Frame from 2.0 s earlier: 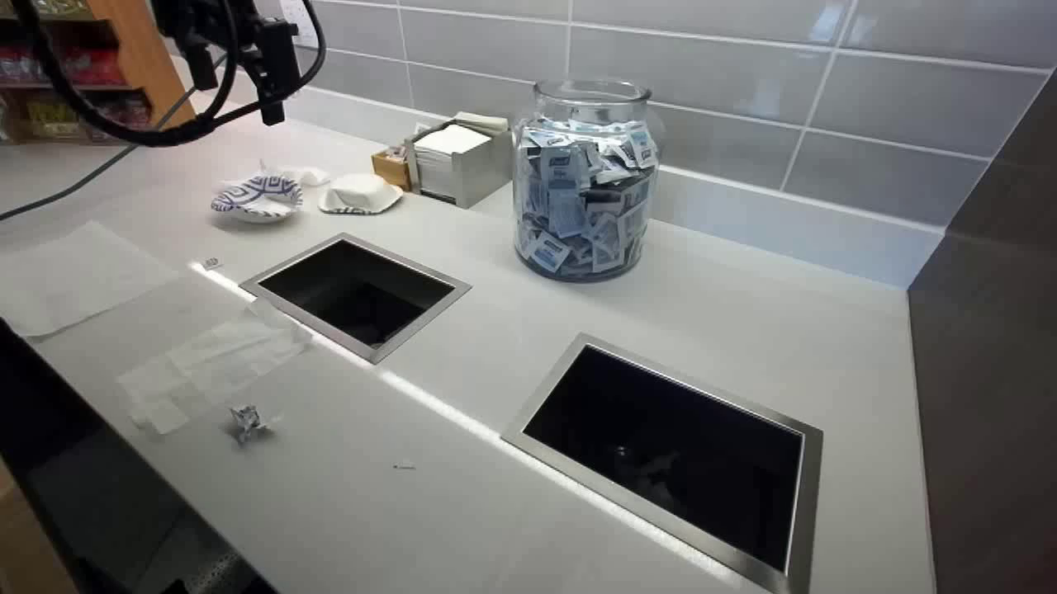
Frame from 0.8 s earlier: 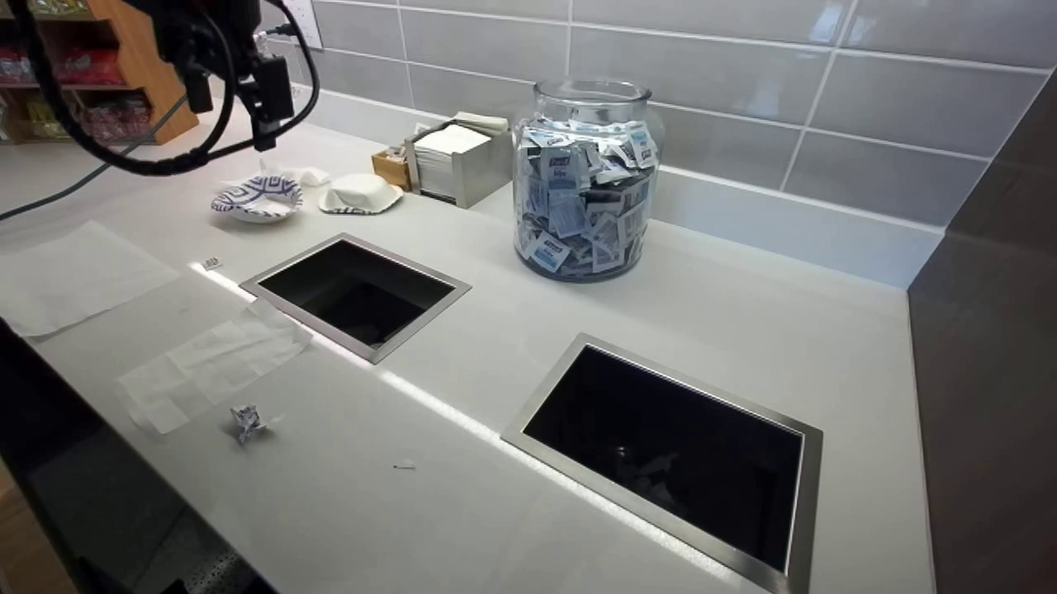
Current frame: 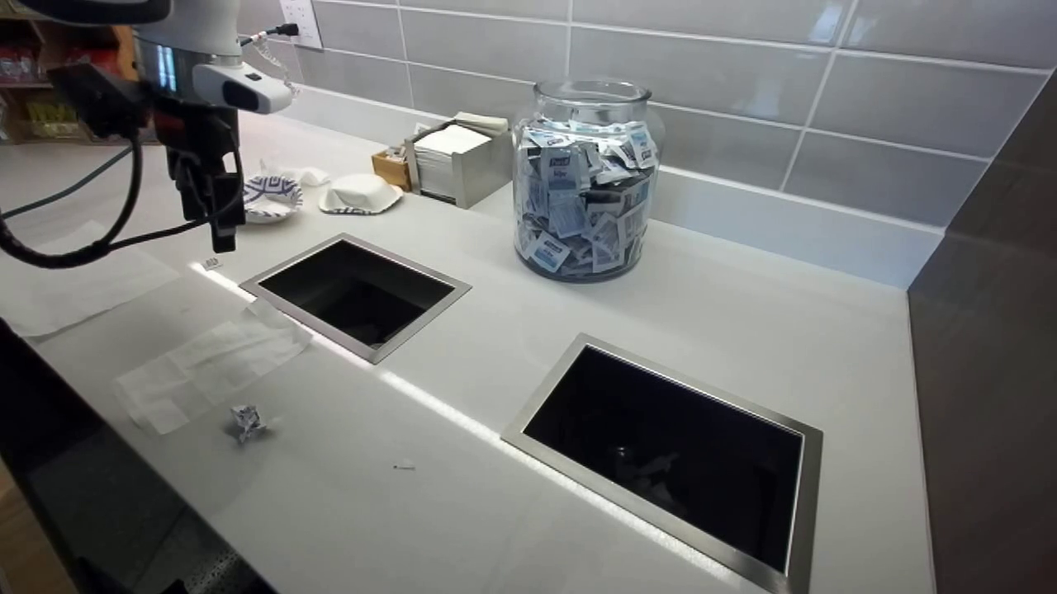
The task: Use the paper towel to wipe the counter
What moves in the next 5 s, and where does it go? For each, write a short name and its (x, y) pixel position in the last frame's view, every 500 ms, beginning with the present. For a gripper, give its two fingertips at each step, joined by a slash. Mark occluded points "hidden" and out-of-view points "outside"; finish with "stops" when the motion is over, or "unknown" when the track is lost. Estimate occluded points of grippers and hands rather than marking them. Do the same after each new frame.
white paper towel: (213, 365) (213, 365) (213, 365) (213, 365) (213, 365) (213, 365) (213, 366) (196, 365) (178, 352) (162, 336) (155, 323)
gripper: (227, 249)/(197, 221) (190, 294)/(185, 257) (187, 304)/(191, 263) (180, 342)/(191, 298) (187, 366)/(209, 319) (194, 379)/(225, 330) (221, 381)/(243, 342) (229, 361)/(235, 351) (206, 339)/(206, 338) (189, 328)/(189, 327) (185, 317)/(185, 317)

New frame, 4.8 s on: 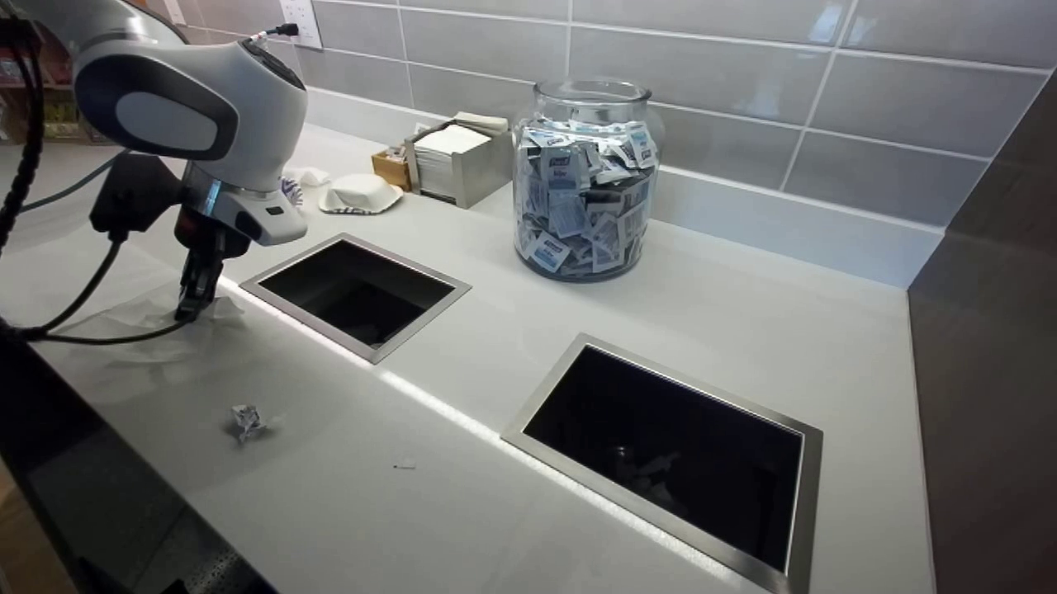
white paper towel: (152, 327) (162, 318) (185, 312) (213, 314) (241, 343) (236, 318) (226, 295) (184, 293) (159, 298) (176, 316) (214, 334)
gripper: (185, 321)/(185, 320) (190, 311)/(190, 311) (207, 302)/(207, 301) (233, 305)/(233, 305) (271, 330)/(271, 330) (301, 320)/(301, 319) (243, 283)/(243, 282) (195, 272)/(195, 272) (173, 291)/(173, 291) (195, 307)/(195, 306) (241, 323)/(241, 323)

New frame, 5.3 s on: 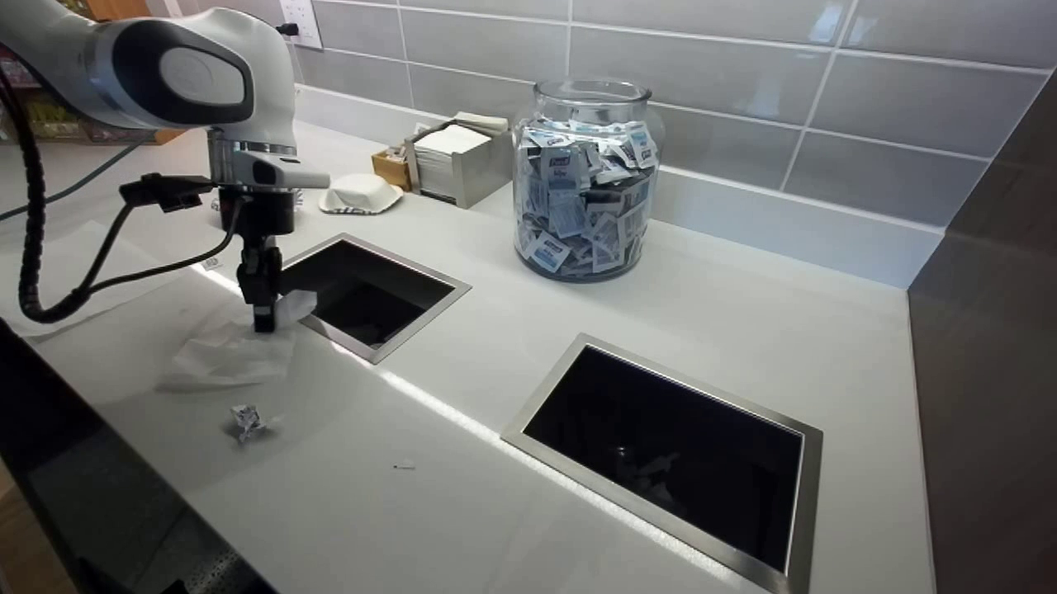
white paper towel: (236, 345) (241, 323) (188, 299) (149, 300) (128, 309) (150, 317) (190, 328) (246, 330) (270, 317) (265, 300) (260, 283)
gripper: (266, 331)/(266, 330) (270, 313)/(270, 313) (209, 289)/(209, 289) (156, 287)/(156, 287) (157, 303)/(157, 303) (171, 310)/(171, 310) (214, 322)/(214, 321) (265, 327)/(265, 327) (290, 322)/(290, 322) (280, 313)/(280, 312) (264, 268)/(264, 268)

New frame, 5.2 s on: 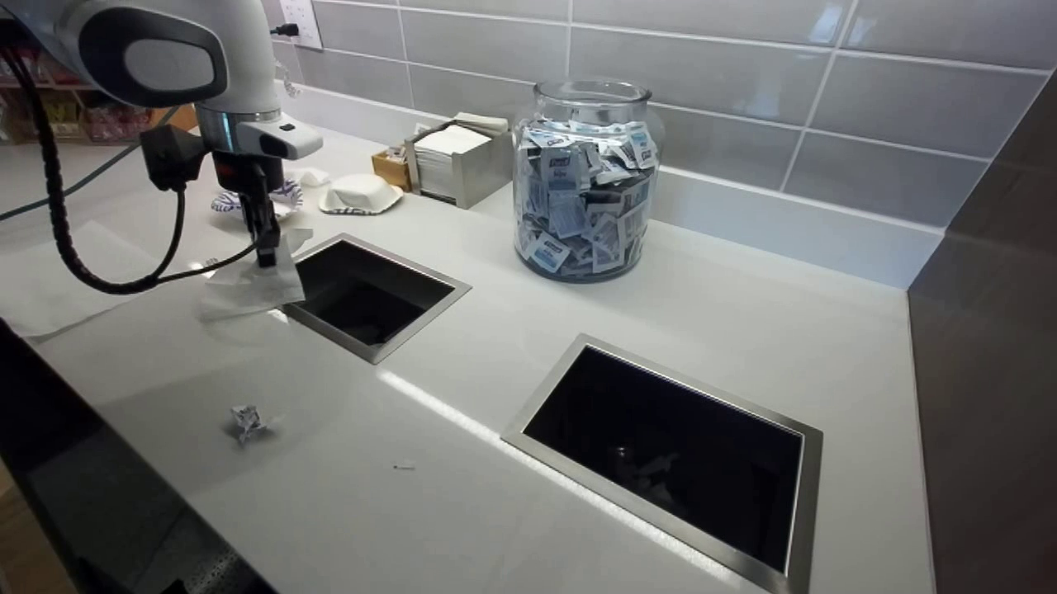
white paper towel: (258, 276) (254, 273) (228, 280) (219, 289) (216, 292) (213, 308) (242, 327) (262, 322) (280, 312) (289, 288) (292, 249)
gripper: (268, 266)/(268, 265) (270, 266)/(270, 266) (238, 272)/(237, 272) (232, 285)/(232, 284) (233, 285)/(232, 285) (225, 302)/(225, 302) (255, 322)/(254, 322) (292, 325)/(292, 325) (301, 326)/(301, 326) (299, 274)/(299, 274) (298, 229)/(298, 229)

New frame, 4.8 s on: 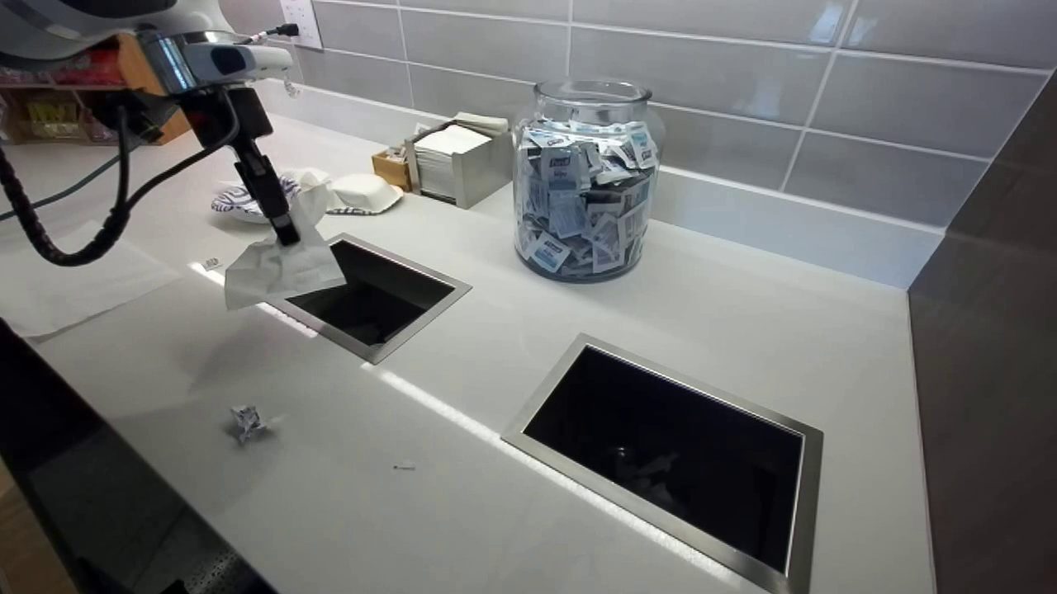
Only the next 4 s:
white paper towel: (282, 257) (307, 237) (319, 236) (328, 235) (326, 235) (329, 279) hidden hidden hidden
gripper: (294, 243)/(294, 243) (309, 222)/(309, 222) (320, 221)/(319, 221) (330, 216)/(329, 215) (341, 218)/(327, 213) (344, 221)/(321, 212) (344, 237)/(321, 225) (332, 233)/(312, 216) (281, 188)/(280, 167)

